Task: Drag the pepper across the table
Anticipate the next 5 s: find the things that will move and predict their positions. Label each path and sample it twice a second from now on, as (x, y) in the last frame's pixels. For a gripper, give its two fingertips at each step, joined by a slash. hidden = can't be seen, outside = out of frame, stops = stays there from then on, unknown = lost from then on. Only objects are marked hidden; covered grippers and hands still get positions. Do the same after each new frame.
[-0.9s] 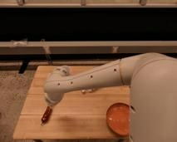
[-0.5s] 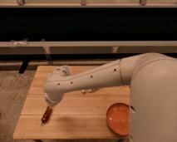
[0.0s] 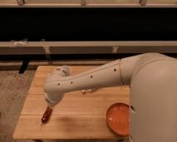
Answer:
dark red dried pepper: (47, 114) (47, 114) (47, 114) (47, 114) (47, 114) (47, 114) (47, 114) (51, 115) (55, 117) (56, 118) (56, 118)
robot's right gripper: (55, 105)/(49, 112) (55, 105)/(49, 112) (56, 105)/(50, 112) (54, 107)/(49, 112) (58, 101)/(46, 111) (58, 97)/(41, 109) (57, 100)/(40, 112) (56, 104)/(45, 112) (52, 107)/(48, 110) (54, 106)/(47, 110) (60, 103)/(44, 114)

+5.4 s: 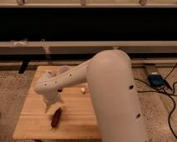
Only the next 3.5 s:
dark red dried pepper: (56, 118) (56, 118) (58, 119) (64, 120) (67, 116) (70, 111) (72, 106) (73, 104)
robot's right gripper: (63, 103)/(46, 114) (65, 105)/(48, 116) (63, 109)/(53, 116) (59, 113)/(58, 114) (61, 111)/(60, 111) (65, 103)/(64, 104) (68, 97)/(67, 97) (72, 91)/(68, 93)

